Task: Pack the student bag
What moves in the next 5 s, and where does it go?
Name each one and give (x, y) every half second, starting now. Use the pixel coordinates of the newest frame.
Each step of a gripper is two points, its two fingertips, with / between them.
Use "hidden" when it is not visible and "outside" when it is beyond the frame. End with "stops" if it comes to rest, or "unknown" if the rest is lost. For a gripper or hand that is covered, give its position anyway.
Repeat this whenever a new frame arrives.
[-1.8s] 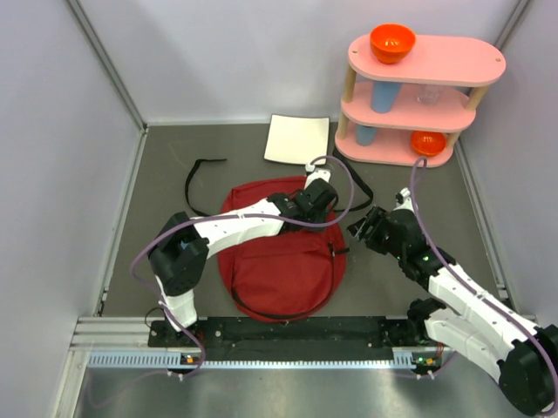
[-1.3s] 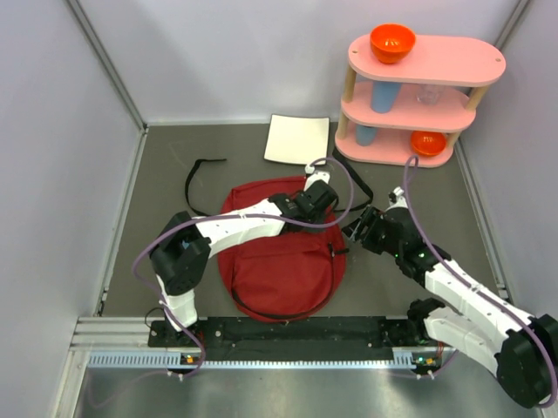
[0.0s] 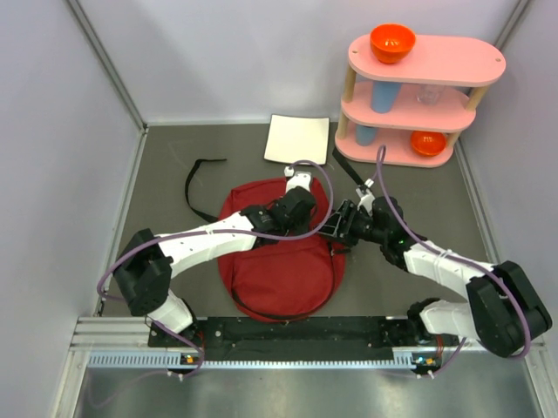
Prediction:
left gripper: (303, 232)/(306, 230) (299, 233)/(303, 232) (299, 233)/(303, 232) (296, 234)/(299, 232) (264, 243)/(267, 241) (256, 248)/(254, 231) (252, 252)/(244, 218) (246, 250)/(235, 215) (236, 241)/(223, 206) (191, 224)/(170, 199) (172, 235)/(145, 220)
right gripper: (317, 230)/(335, 242) (315, 233)/(331, 243) (313, 234)/(328, 242) (314, 235)/(320, 239) (323, 232)/(326, 236) (312, 223)/(321, 229) (300, 214)/(314, 222) (287, 224)/(299, 230) (282, 240)/(293, 249) (257, 232)/(273, 239) (229, 232)/(246, 231)

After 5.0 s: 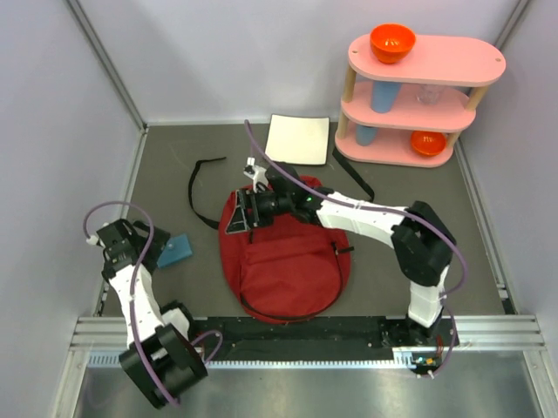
blue wallet: (173, 250) (173, 250) (173, 250) (180, 245) (190, 244) (194, 244) (194, 243) (205, 232) (241, 214) (250, 216) (258, 218)
left gripper: (170, 236)/(143, 222) (165, 238)/(140, 223) (167, 236)/(144, 222) (174, 232)/(149, 218) (183, 233)/(157, 219) (187, 235)/(160, 221) (186, 230)/(157, 216) (185, 210)/(151, 196) (209, 198)/(170, 185) (231, 204)/(208, 195) (251, 210)/(244, 205)
right gripper: (226, 232)/(243, 231) (209, 228)/(227, 226) (203, 234)/(220, 231) (195, 233)/(213, 232) (195, 234)/(211, 234) (199, 238)/(210, 238) (204, 239)/(209, 240) (216, 227)/(219, 229) (251, 211)/(254, 214) (262, 214)/(264, 217) (271, 217)/(274, 220)

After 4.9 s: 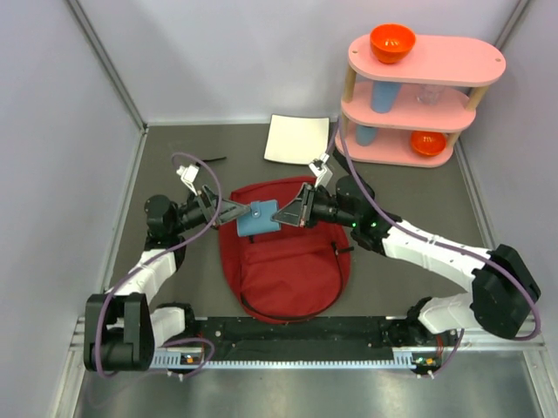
blue wallet: (258, 218) (261, 219) (258, 213) (263, 215) (269, 217) (299, 217) (339, 219) (360, 222) (357, 224) stops
left gripper: (250, 209)/(242, 204) (261, 221)/(256, 217) (259, 214)/(255, 211) (265, 216)/(261, 212) (271, 218)/(267, 214) (275, 226)/(273, 213) (279, 233)/(288, 210) (285, 242)/(301, 216) (288, 255)/(304, 234) (287, 250)/(298, 234) (282, 245)/(290, 235)
right gripper: (271, 217)/(274, 220) (273, 217)/(276, 220) (282, 221)/(304, 232) (278, 220)/(292, 228) (274, 218)/(279, 223) (302, 219)/(304, 223) (340, 222)/(344, 226) (360, 224)/(364, 229) (357, 227)/(360, 231) stops

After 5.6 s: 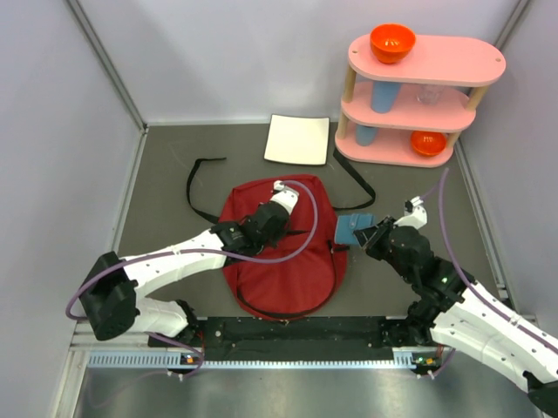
blue wallet: (354, 230) (353, 231) (351, 231) (345, 231) (337, 230) (337, 229) (339, 229) (333, 230) (312, 238) (289, 243) (279, 239)
left gripper: (278, 240)/(282, 235) (279, 245)/(287, 233) (279, 247)/(289, 232) (280, 245)/(291, 230) (287, 249)/(303, 225) (289, 247)/(305, 224) (289, 241)/(297, 232) (284, 238)/(289, 232) (279, 236)/(284, 230) (278, 233)/(282, 228) (275, 232)/(279, 226)
right gripper: (354, 232)/(357, 236) (353, 232)/(356, 236) (351, 233)/(354, 237) (345, 232)/(349, 237) (338, 232)/(342, 236) (338, 231)/(342, 235) (340, 231)/(343, 236) (334, 232)/(338, 236) (316, 239)/(319, 243) (294, 243)/(296, 246) (282, 238)/(285, 241)

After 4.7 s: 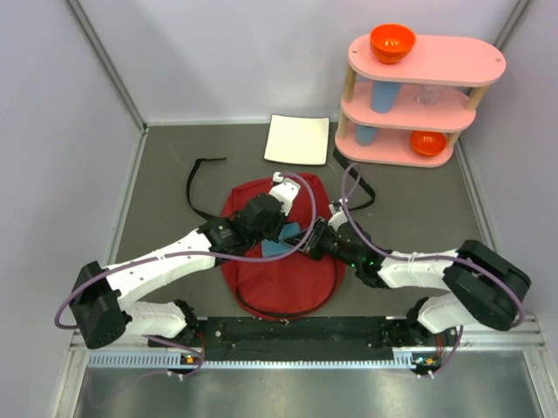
red backpack: (282, 246) (282, 246) (282, 246) (282, 246) (282, 246) (282, 246) (282, 246) (283, 243) (285, 239) (284, 236) (282, 234)
blue wallet: (282, 241) (276, 238) (282, 236) (287, 235) (284, 237) (281, 239) (278, 240) (278, 228) hidden hidden hidden
left gripper: (276, 233)/(281, 227) (274, 231)/(278, 226) (280, 236)/(290, 223) (287, 242)/(301, 220) (283, 238)/(294, 221) (278, 235)/(287, 223) (274, 231)/(279, 225) (273, 228)/(278, 222) (277, 221)/(280, 217) (277, 216)/(280, 212) (272, 219)/(276, 214)
right gripper: (284, 239)/(287, 243) (280, 236)/(283, 240) (285, 236)/(288, 240) (290, 237)/(293, 240) (288, 239)/(291, 243) (286, 241)/(289, 245) (284, 244)/(287, 247) (285, 226)/(288, 231) (281, 215)/(284, 220) (274, 212)/(276, 217) (276, 215)/(285, 225)

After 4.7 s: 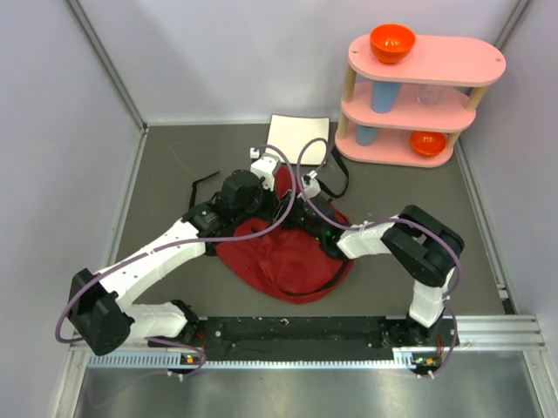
red backpack: (282, 234) (282, 233) (280, 231) (281, 231) (282, 230) (281, 230) (287, 243) (295, 254) stops
left gripper: (275, 216)/(278, 212) (271, 220)/(275, 216) (267, 219)/(270, 214) (263, 226)/(262, 213) (255, 241)/(242, 213) (249, 245)/(227, 224) (252, 239)/(231, 220) (262, 229)/(242, 214) (257, 230)/(247, 221) (254, 231)/(250, 227) (254, 231)/(251, 227)
right gripper: (271, 212)/(274, 216) (279, 218)/(291, 230) (270, 219)/(280, 227) (283, 212)/(295, 222) (303, 191)/(314, 202) (298, 199)/(306, 204) (315, 223)/(318, 227) (326, 239)/(331, 243) (298, 245)/(309, 251) (274, 249)/(289, 257) (259, 250)/(272, 257)

